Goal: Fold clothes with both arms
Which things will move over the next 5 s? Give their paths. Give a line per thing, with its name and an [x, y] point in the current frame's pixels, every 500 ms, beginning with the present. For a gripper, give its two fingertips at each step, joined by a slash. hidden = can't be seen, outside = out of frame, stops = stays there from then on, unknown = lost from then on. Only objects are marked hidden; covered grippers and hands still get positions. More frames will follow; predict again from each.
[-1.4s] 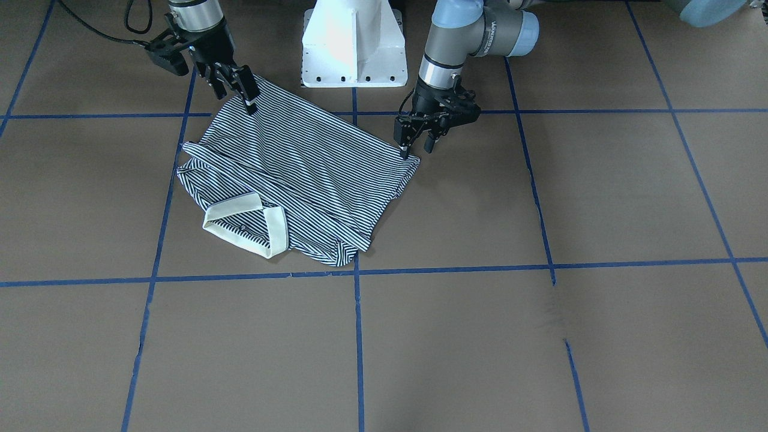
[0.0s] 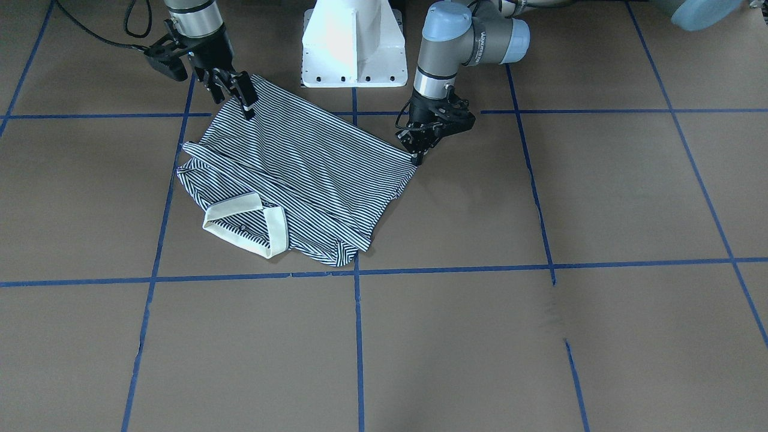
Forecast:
striped shirt with white collar: [293, 178] [322, 199] [351, 220] [375, 238] [383, 244] stops
robot's left gripper: [417, 166]/[414, 167] [432, 172]/[431, 173] [464, 248]/[463, 248] [474, 335]/[472, 336] [490, 290]/[469, 293] [509, 241]/[488, 241] stops
robot's right gripper: [250, 119]/[222, 104] [250, 119]/[222, 104] [252, 120]/[224, 106] [259, 118]/[231, 105] [301, 133]/[270, 122] [337, 145]/[297, 141] [345, 148]/[305, 154] [354, 149]/[316, 156] [348, 150]/[311, 156] [323, 149]/[286, 157] [307, 149]/[267, 157]

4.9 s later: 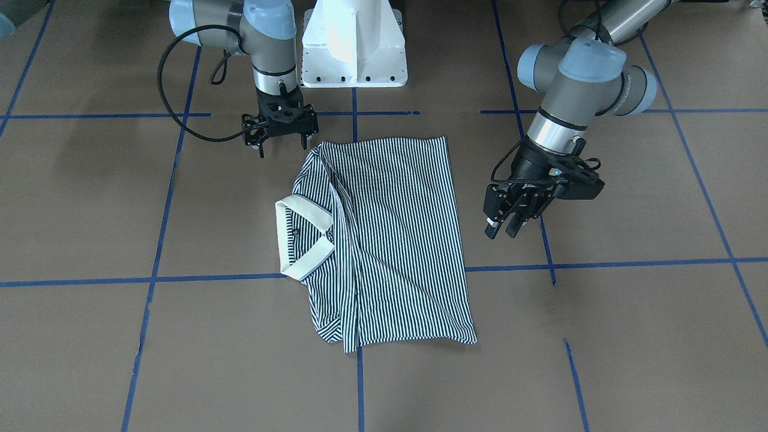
robot's left gripper: [508, 238]/[489, 239] [509, 238]/[489, 238] [509, 237]/[489, 238] [511, 237]/[491, 238] [510, 234]/[490, 235] [508, 233]/[489, 234] [510, 229]/[490, 229] [510, 228]/[491, 229] [507, 224]/[488, 225] [503, 218]/[484, 218] [503, 218]/[484, 217]
robot's right gripper: [304, 148]/[265, 156] [332, 163]/[291, 171] [358, 181]/[318, 189] [345, 188]/[306, 195] [301, 193]/[261, 202] [301, 200]/[259, 210] [349, 231]/[307, 239] [345, 253]/[302, 261] [300, 275]/[256, 284] [319, 259]/[274, 263] [337, 184]/[303, 176]

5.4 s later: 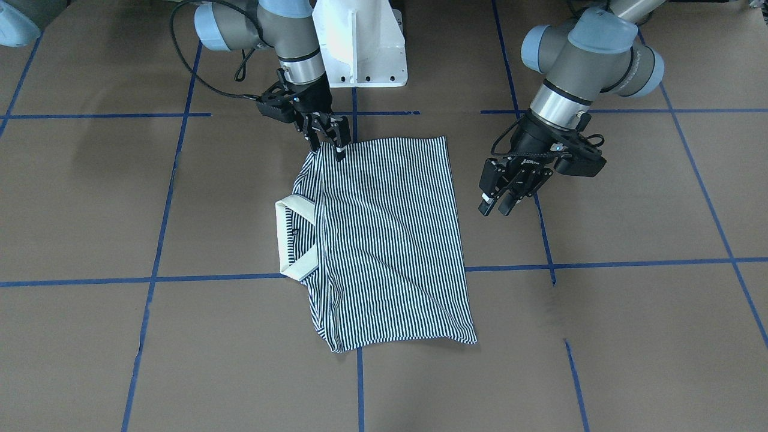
robot's left gripper: [499, 214]/[480, 213] [497, 211]/[478, 211] [498, 211]/[478, 211] [498, 211]/[479, 211] [498, 210]/[479, 211] [478, 174]/[462, 175] [454, 147]/[440, 150] [453, 148]/[438, 151] [448, 142]/[435, 146] [443, 142]/[436, 144] [439, 142]/[438, 142]
robot's right gripper: [342, 154]/[321, 144] [336, 150]/[317, 140] [329, 160]/[312, 151] [329, 160]/[314, 152] [324, 155]/[322, 154] [324, 150]/[323, 150] stops

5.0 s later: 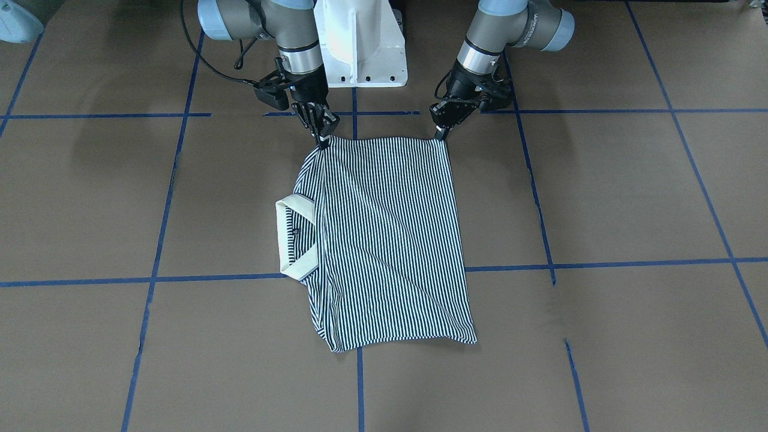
striped shirt with white collar: [383, 244] [374, 216] [365, 192] [369, 213] [373, 230] [374, 241] [372, 250] stops
robot's left gripper: [439, 142]/[438, 142] [429, 114]/[428, 114] [418, 80]/[418, 80] [434, 119]/[434, 119] [447, 170]/[446, 171] [456, 240]/[455, 240] [505, 299]/[487, 304] [535, 259]/[514, 262] [657, 213]/[632, 206] outside outside
robot's right gripper: [325, 148]/[324, 148] [316, 130]/[315, 130] [302, 104]/[301, 103] [302, 157]/[300, 156] [315, 217]/[314, 216] [331, 279]/[328, 277] [323, 341]/[295, 321] [244, 328]/[207, 308] [34, 302]/outside outside outside

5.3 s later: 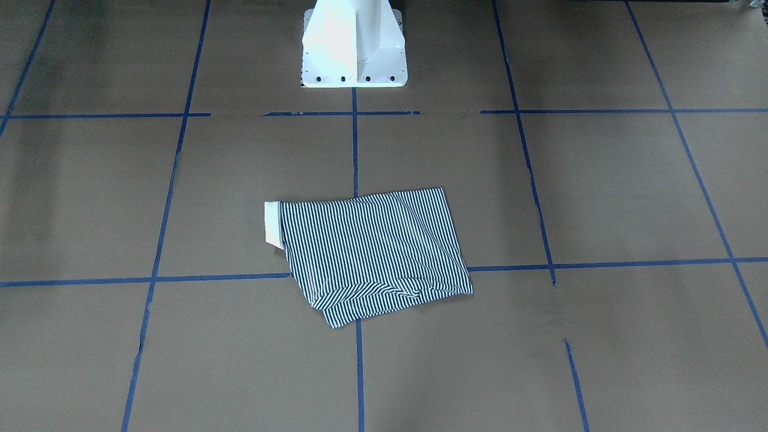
robot's left gripper: outside outside outside outside/[763, 127] outside/[766, 104] outside/[761, 109] outside/[761, 113] outside/[763, 117] outside/[766, 124] outside/[767, 129] outside

